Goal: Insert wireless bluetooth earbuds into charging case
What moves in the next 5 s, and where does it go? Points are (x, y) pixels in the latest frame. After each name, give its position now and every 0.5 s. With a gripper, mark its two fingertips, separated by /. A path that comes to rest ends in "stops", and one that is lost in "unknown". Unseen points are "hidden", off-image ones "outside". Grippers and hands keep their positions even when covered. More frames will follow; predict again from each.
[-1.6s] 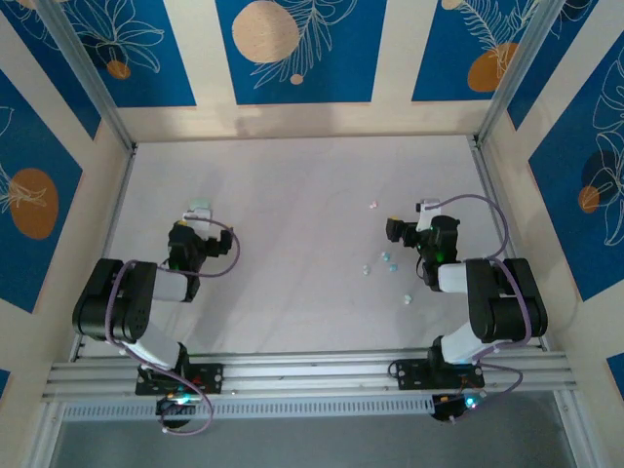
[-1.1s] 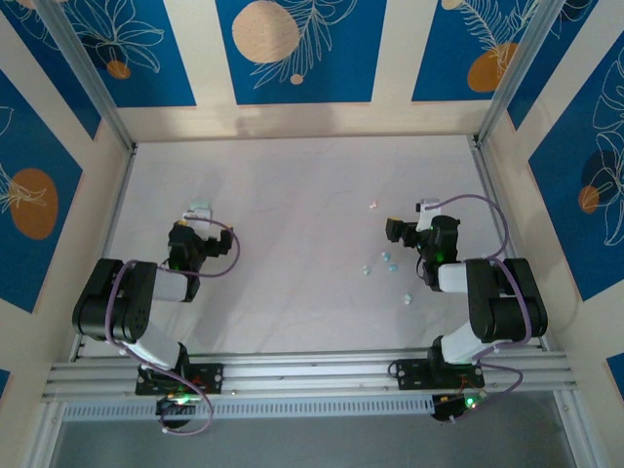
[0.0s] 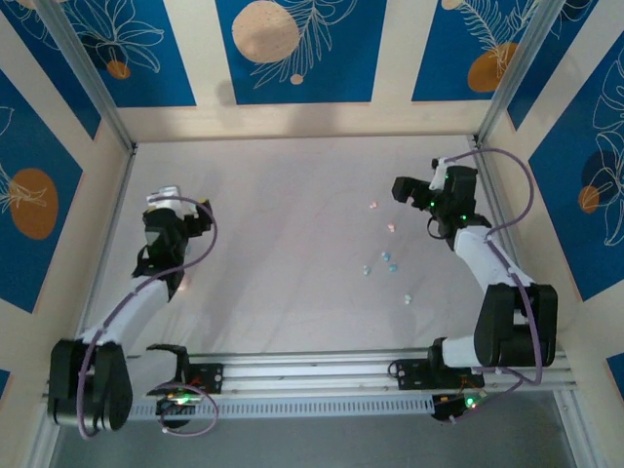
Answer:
blue earbud charging case: hidden hidden hidden (181, 247) (183, 247) (202, 251) (265, 261) (297, 274) stops
robot's left gripper: (162, 209)/(198, 202) (160, 244)/(195, 234) (161, 249)/(189, 236) (168, 249)/(187, 237) (173, 249)/(186, 239) (184, 251)/(195, 242) (265, 261)/(279, 256) (287, 272)/(302, 268) (273, 268)/(299, 259) (211, 256)/(242, 242) (203, 255)/(233, 242)
robot's right gripper: (408, 179)/(439, 188) (380, 204)/(405, 214) (380, 207)/(406, 217) (382, 211)/(409, 222) (382, 213)/(410, 224) (382, 216)/(410, 227) (377, 222)/(405, 233) (400, 220)/(427, 233) (363, 231)/(385, 232) (308, 280)/(326, 264) (297, 280)/(312, 261)

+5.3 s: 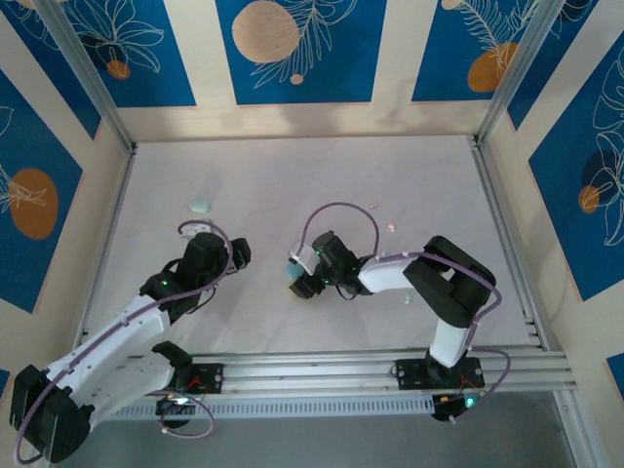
blue earbud charging case: (295, 273) (293, 265) (305, 227) (307, 227) (306, 223) (303, 220) (299, 216) (298, 214) (299, 212) (300, 211) (304, 210)
robot's left gripper: (207, 255)/(238, 244) (226, 254)/(255, 248) (282, 227)/(298, 227) (294, 223)/(302, 221) (299, 217)/(302, 215) (289, 208)/(292, 205) (290, 211)/(292, 208) (289, 210)/(292, 207) (289, 208)/(291, 205) (289, 207)/(292, 204) (276, 210)/(289, 210)
robot's right gripper: (294, 276)/(307, 260) (294, 265)/(300, 254) (303, 228)/(307, 215) (305, 230)/(308, 215) (306, 225)/(311, 207) (320, 220)/(329, 195) (303, 215)/(309, 195) (305, 215)/(311, 195) (305, 212)/(309, 196) (304, 211)/(308, 196) (310, 210)/(312, 198)

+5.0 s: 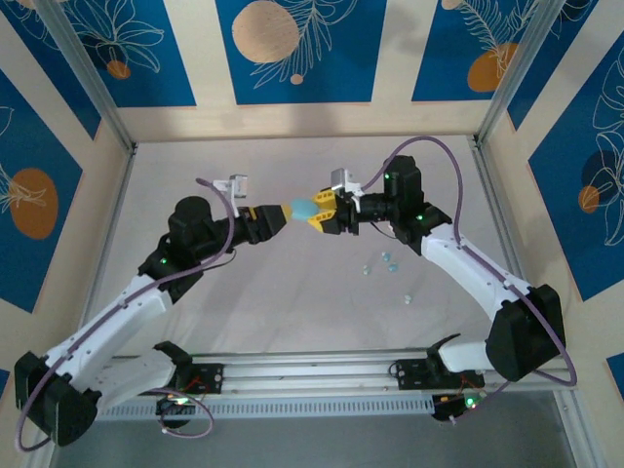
blue earbud charging case: (304, 210) (306, 215) stops
robot's left gripper: (276, 211)/(289, 209) (267, 218)/(283, 242) (283, 220)/(296, 245) (292, 218)/(301, 238) (296, 218)/(302, 234) (299, 218)/(305, 234) stops
robot's right gripper: (310, 209)/(312, 198) (315, 219)/(316, 209) (313, 220)/(314, 210) (310, 223)/(310, 212) (310, 222)/(310, 211) (309, 220)/(309, 208) (308, 220)/(309, 208) (309, 220)/(309, 209) (309, 221)/(309, 210) (309, 221)/(309, 210) (309, 221)/(310, 204)

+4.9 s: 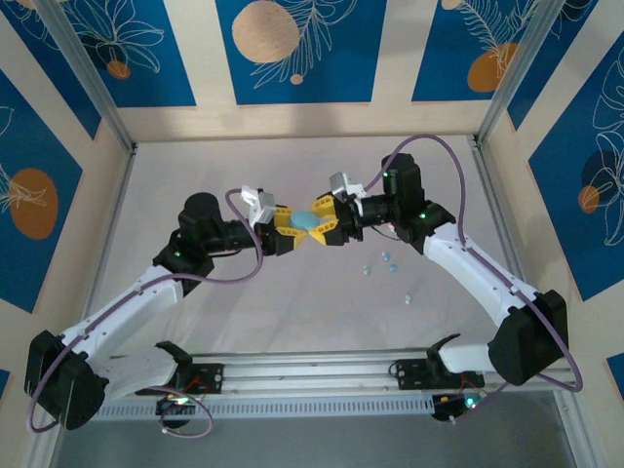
blue earbud charging case: (305, 220) (306, 218) (306, 214) (303, 210) (299, 206) stops
robot's right gripper: (309, 222)/(309, 207) (312, 212)/(315, 195) (312, 197)/(320, 182) (379, 165)/(390, 166) (396, 233)/(404, 237) (396, 253)/(406, 257) (393, 252)/(403, 256) (391, 260)/(401, 264) (387, 267)/(398, 271) (384, 262)/(395, 265) (384, 265)/(396, 267)

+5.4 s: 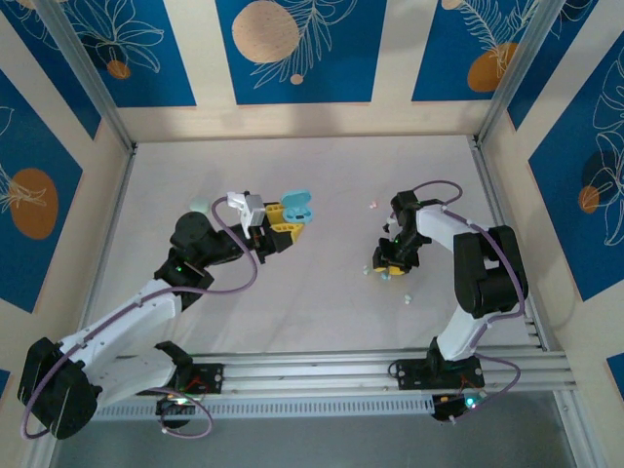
blue wireless earbud: (385, 276) (385, 277) (384, 278) (384, 279) (384, 279) (385, 278) (385, 277) (383, 271) (382, 266) (372, 253) (345, 222)
robot's right gripper: (384, 267)/(396, 269) (385, 270)/(396, 271) (385, 268)/(396, 268) (386, 271)/(395, 272) (385, 271)/(394, 270) (386, 270)/(393, 270) (386, 270)/(393, 270) (387, 270)/(393, 270) (388, 270)/(393, 270) (376, 242)/(381, 244) (342, 206)/(343, 210)

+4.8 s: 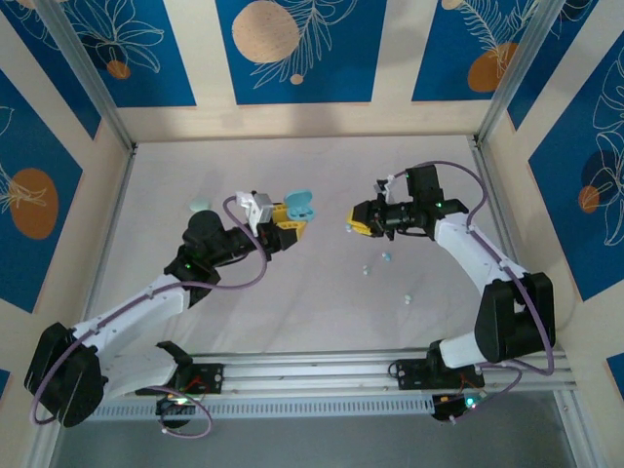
blue wireless earbud: (349, 228) (338, 214) (335, 213) (325, 208) (319, 214) (316, 214) (315, 215) (315, 215) (314, 216) (312, 215) (309, 212)
robot's right gripper: (351, 216)/(354, 219) (337, 200)/(338, 204) (334, 198)/(335, 203) (324, 191)/(326, 193) (317, 199)/(319, 200) (314, 201)/(316, 202) (313, 200)/(316, 202) (314, 203)/(318, 203) (313, 201)/(321, 202) (329, 192)/(339, 194) (398, 224)/(408, 231)

